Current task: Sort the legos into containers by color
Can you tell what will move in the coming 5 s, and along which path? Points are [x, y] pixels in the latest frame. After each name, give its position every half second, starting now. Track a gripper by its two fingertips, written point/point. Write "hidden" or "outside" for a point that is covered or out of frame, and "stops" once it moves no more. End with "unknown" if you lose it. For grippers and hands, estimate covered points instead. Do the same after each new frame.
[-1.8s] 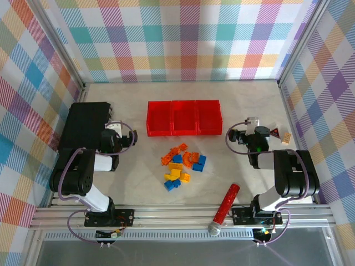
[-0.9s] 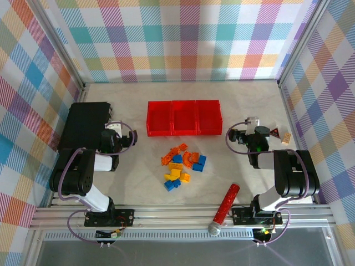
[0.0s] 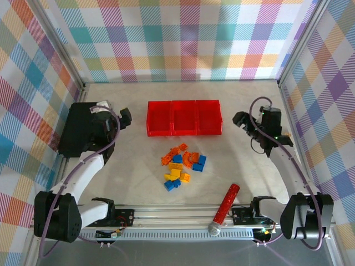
blue square lego brick: [202, 160] [202, 160] [202, 160] [202, 160] [204, 162] [205, 163] [206, 163] [207, 161] [207, 129] [209, 115] [208, 115]
robot's left gripper: [104, 117]/[124, 110] [127, 132]/[146, 129] [134, 136]/[152, 135] [134, 136]/[152, 136] [133, 135]/[151, 135] [133, 137]/[152, 137] [133, 138]/[152, 138] [133, 139]/[152, 138] [131, 140]/[149, 139] [120, 134]/[139, 132] [108, 137]/[126, 133]
robot's right gripper: [236, 118]/[250, 128] [198, 154]/[214, 158] [198, 156]/[211, 159] [199, 157]/[209, 159] [201, 157]/[209, 159] [203, 160]/[211, 161] [203, 160]/[211, 161] [205, 158]/[211, 158] [202, 122]/[208, 122] [206, 110]/[211, 110] [203, 111]/[209, 111]

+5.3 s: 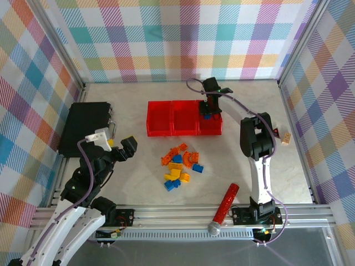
blue square lego brick: [207, 115] [206, 124] hidden [206, 124] stops
robot's left gripper: [114, 140]/[133, 136] [122, 142]/[141, 140] [129, 141]/[147, 139] [128, 142]/[146, 139] [126, 143]/[143, 139] [125, 143]/[142, 139] [124, 143]/[142, 139] [124, 144]/[141, 140] stops
robot's right gripper: [202, 112]/[209, 111] [202, 111]/[210, 110] [200, 128]/[211, 127] [194, 169]/[202, 159] [197, 173]/[202, 160] [198, 178]/[202, 166] [199, 176]/[202, 166] [198, 175]/[203, 164] [199, 171]/[202, 164] [200, 168]/[202, 162] [203, 150]/[207, 146]

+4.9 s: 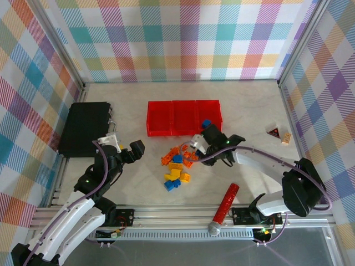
robot's left gripper: [123, 146]/[140, 141] [124, 146]/[142, 141] [123, 146]/[141, 142] [123, 146]/[141, 142] [122, 148]/[140, 144] [124, 150]/[142, 146] [126, 149]/[144, 146] stops
robot's right gripper: [202, 158]/[205, 153] [201, 116]/[206, 113] [207, 113]/[212, 111] [204, 116]/[211, 114] [202, 116]/[212, 113] [205, 122]/[217, 123] [193, 148]/[208, 151] [190, 153]/[204, 154] [191, 154]/[204, 155] stops

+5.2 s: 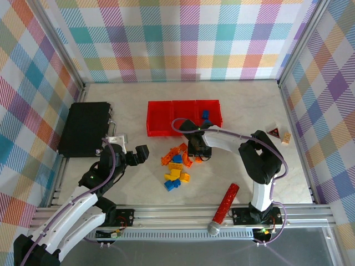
small orange lego brick: [198, 158] [198, 158] [199, 158] [196, 151] [191, 136] [185, 121] [182, 120] [181, 122] stops
robot's left gripper: [127, 149]/[145, 146] [127, 149]/[145, 146] [127, 149]/[145, 146] [127, 149]/[145, 146] [126, 148]/[145, 146] [125, 149]/[143, 146] [125, 148]/[143, 145] [124, 149]/[142, 146] [124, 149]/[142, 146] [128, 151]/[146, 148] [144, 152]/[163, 154]
robot's right gripper: [194, 154]/[204, 154] [194, 155]/[205, 156] [197, 156]/[204, 157] [192, 145]/[197, 145] [183, 115]/[189, 114] [181, 115]/[186, 115] [179, 120]/[184, 119] [178, 121]/[184, 121] [178, 121]/[185, 120] [180, 108]/[187, 107] [191, 123]/[199, 123]

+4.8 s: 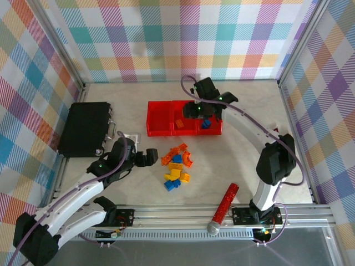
robot's left gripper: [137, 152]/[155, 152] [149, 153]/[168, 155] [151, 152]/[169, 154] [148, 152]/[166, 153] [146, 153]/[165, 154] [146, 153]/[164, 154] [145, 153]/[163, 154] [144, 152]/[163, 153] [143, 151]/[161, 152] stops
robot's right gripper: [186, 114]/[194, 113] [196, 137]/[205, 137] [187, 152]/[195, 152] [186, 153]/[191, 153] [186, 155]/[191, 155] [187, 155]/[190, 155] [192, 154]/[195, 153] [190, 152]/[200, 151] [187, 155]/[199, 155] [184, 155]/[196, 154] [185, 155]/[195, 154]

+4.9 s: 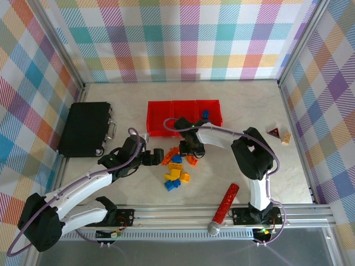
orange curved lego piece: [191, 158] [192, 158] [194, 158] [191, 133] [187, 114] [183, 120] stops
robot's left gripper: [141, 152]/[160, 152] [141, 152]/[160, 152] [140, 152]/[159, 152] [139, 150]/[158, 151] [135, 150]/[154, 150] [134, 150]/[153, 150] [133, 152]/[152, 152] [133, 152]/[153, 152] [136, 151]/[155, 151] stops
robot's right gripper: [185, 155]/[195, 154] [188, 155]/[196, 154] [190, 155]/[197, 154] [186, 129]/[192, 128] [181, 109]/[187, 109] [178, 116]/[183, 116] [178, 114]/[186, 114] [177, 110]/[186, 110] [182, 128]/[194, 128] [183, 143]/[195, 141] [181, 147]/[196, 144]

